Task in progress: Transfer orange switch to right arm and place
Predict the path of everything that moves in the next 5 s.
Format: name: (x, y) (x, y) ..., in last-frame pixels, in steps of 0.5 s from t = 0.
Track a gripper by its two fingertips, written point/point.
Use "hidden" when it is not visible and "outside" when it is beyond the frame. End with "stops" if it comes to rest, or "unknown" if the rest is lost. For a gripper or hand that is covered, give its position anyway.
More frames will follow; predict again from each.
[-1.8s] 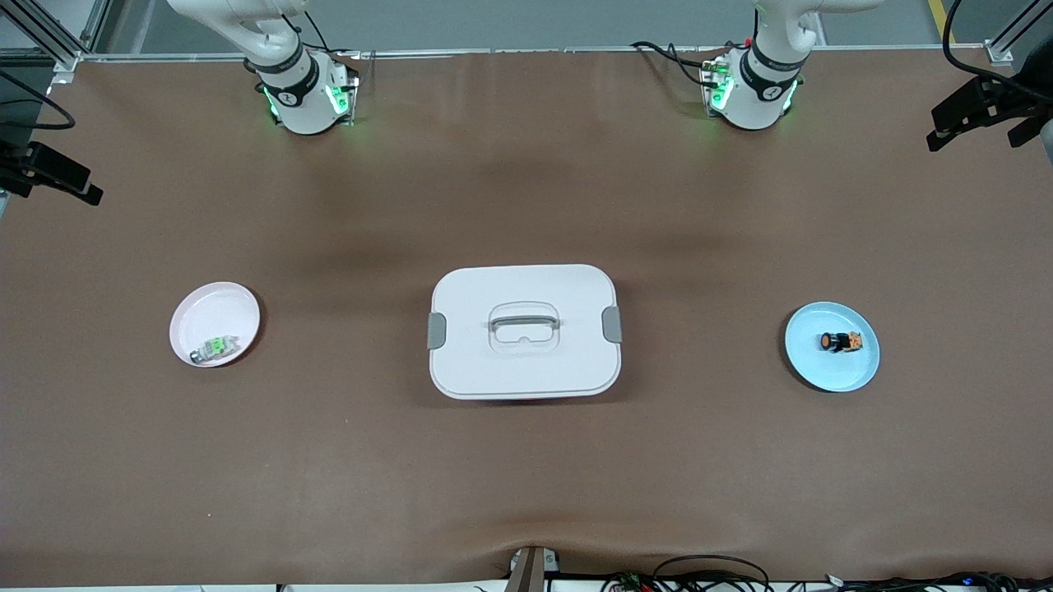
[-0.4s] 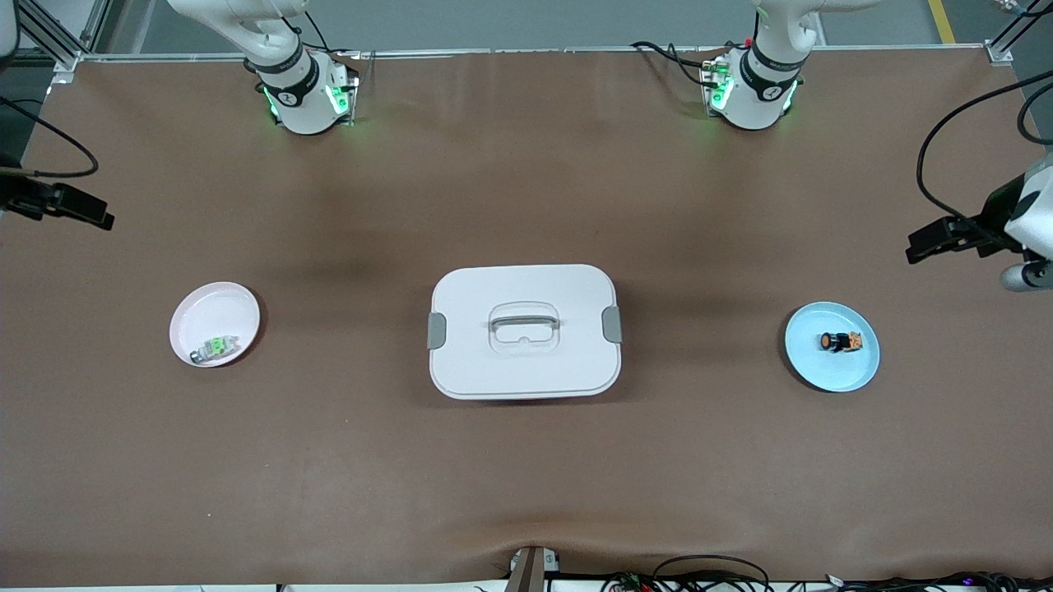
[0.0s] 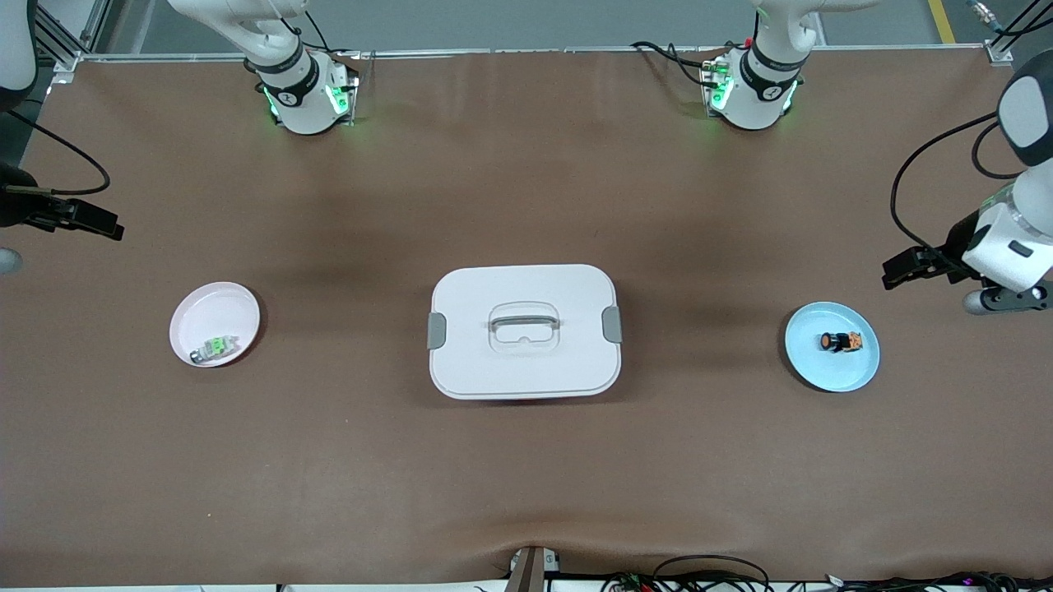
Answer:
robot's left gripper: (887, 285)/(946, 279) (871, 292)/(926, 286) (858, 313)/(910, 307) (851, 334)/(900, 327) (826, 342)/(872, 338) (822, 346)/(865, 342) (826, 343)/(869, 341) (827, 340)/(870, 338) (823, 339)/(866, 338) (822, 338)/(863, 338) (824, 340)/(856, 340)
robot's right gripper: (56, 226)/(118, 234) (57, 226)/(118, 234) (66, 226)/(127, 233) (79, 227)/(141, 232) (80, 226)/(142, 231) (80, 224)/(142, 229) (80, 223)/(142, 228) (86, 222)/(147, 226) (132, 207)/(185, 210) (187, 187)/(238, 189) (235, 175)/(287, 176)

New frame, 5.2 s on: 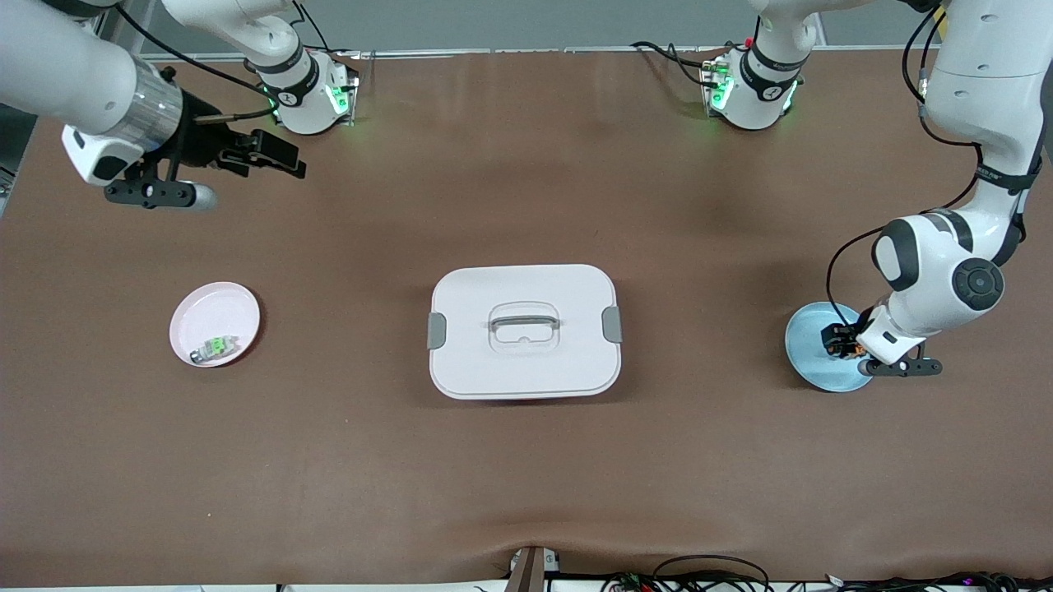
orange and black switch: (844, 344) (852, 340) (795, 335) (702, 324) (620, 304) (564, 279) (520, 255) (499, 249) (484, 237) stops
robot's left gripper: (827, 344)/(860, 344) (830, 338)/(864, 337) (774, 335)/(806, 326) (682, 334)/(709, 313) (599, 323)/(617, 292) (530, 300)/(543, 263) (504, 282)/(515, 244) (486, 270)/(496, 231) (470, 258)/(481, 219) stops
robot's right gripper: (249, 170)/(302, 171) (274, 167)/(327, 169) (314, 163)/(365, 165) (385, 151)/(436, 155) (428, 158)/(476, 164) (450, 182)/(490, 191) (432, 224)/(472, 229) (436, 228)/(476, 228) (453, 246)/(492, 247) (459, 250)/(497, 250) (480, 245)/(507, 246)

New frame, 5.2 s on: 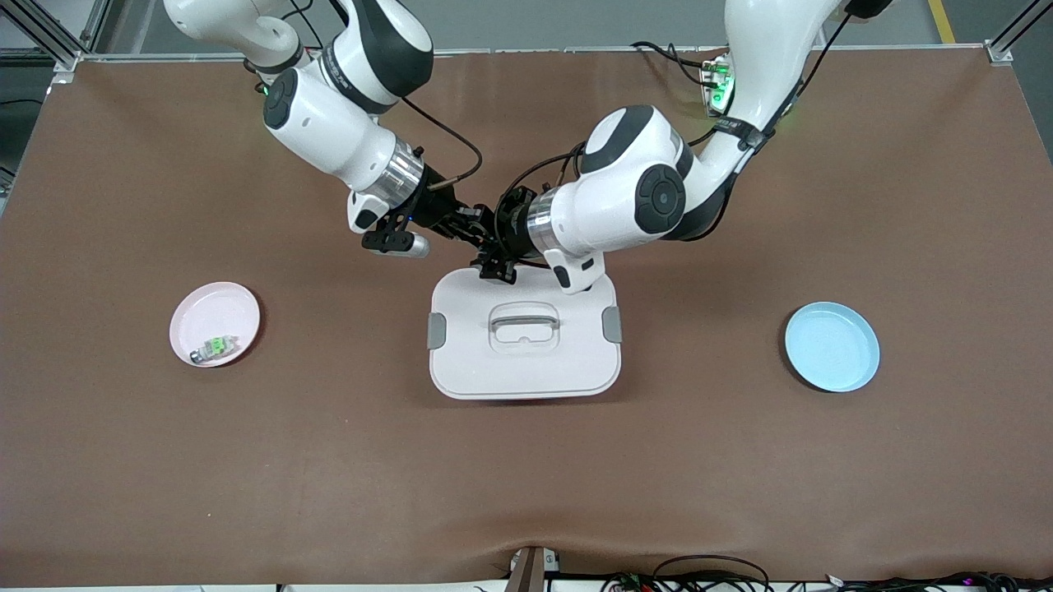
orange and black switch: (487, 235) (489, 235) (491, 235) (453, 231) (378, 227) (266, 237) (179, 262) (146, 294) (169, 307) (190, 311) (207, 307)
robot's left gripper: (474, 262)/(484, 224) (475, 263)/(485, 224) (473, 270)/(486, 218) (526, 301)/(539, 248) (641, 320)/(669, 274) (747, 350)/(794, 317) (807, 348)/(862, 323) (856, 338)/(916, 316) (899, 322)/(963, 305) (916, 293)/(980, 276) (911, 254)/(977, 242)
robot's right gripper: (484, 245)/(507, 247) (491, 246)/(506, 247) (494, 244)/(509, 244) (464, 231)/(482, 228) (369, 218)/(390, 212) (258, 233)/(280, 221) (150, 269)/(170, 253) (126, 303)/(143, 287) (163, 319)/(175, 303) (178, 322)/(186, 305) (198, 319)/(204, 303)

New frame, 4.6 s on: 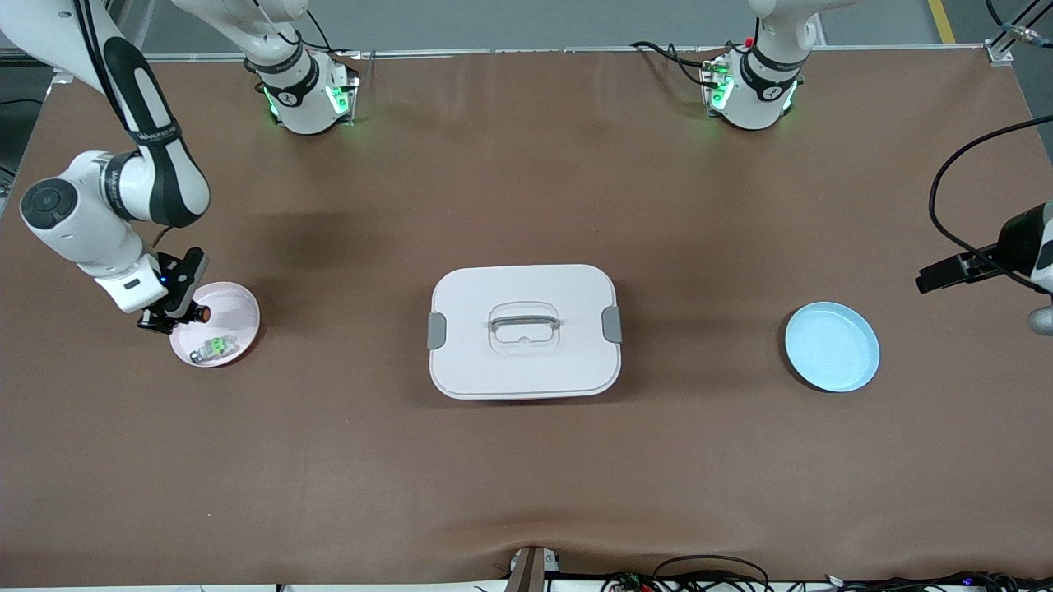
orange and black switch: (192, 312) (211, 306) (217, 299) stops
robot's left gripper: (921, 286)/(985, 271) (905, 246)/(971, 236) (897, 225)/(965, 218) (899, 218)/(967, 212) (901, 215)/(970, 208) (906, 209)/(976, 202) stops
robot's right gripper: (181, 323)/(189, 307) (201, 316)/(207, 300) (208, 310)/(214, 294) (213, 309)/(218, 293) (205, 313)/(215, 286) (198, 322)/(213, 283) (184, 320)/(203, 279) (138, 303)/(167, 257) (140, 268)/(183, 227) (134, 252)/(187, 218) (111, 238)/(170, 211)

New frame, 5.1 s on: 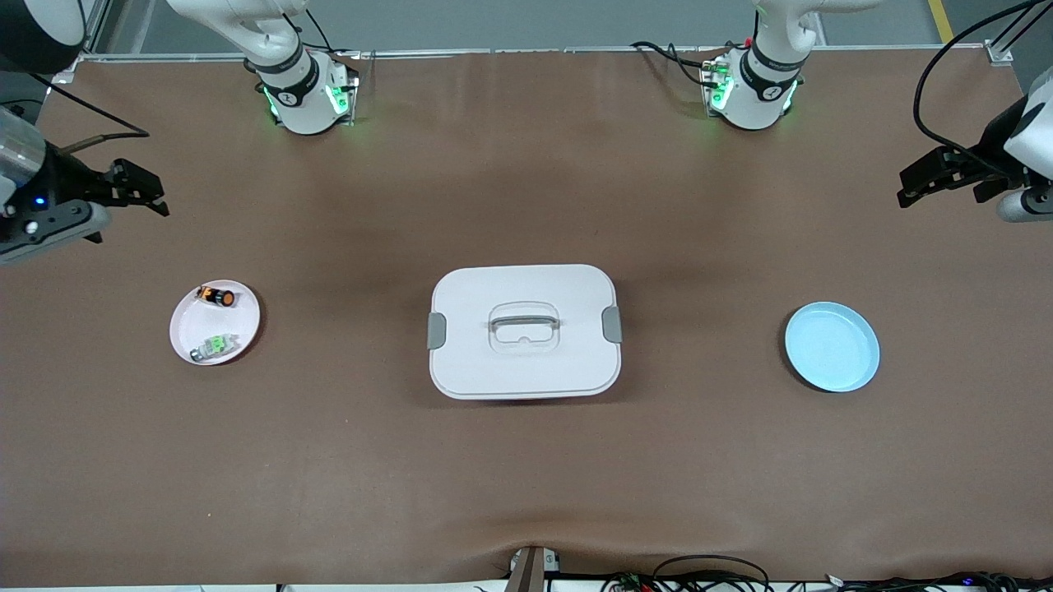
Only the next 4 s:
robot's right gripper: (103, 236)/(165, 211) (62, 217)/(130, 215) (49, 211)/(116, 218) (36, 200)/(104, 204) (52, 177)/(117, 180) (40, 175)/(108, 178) stops

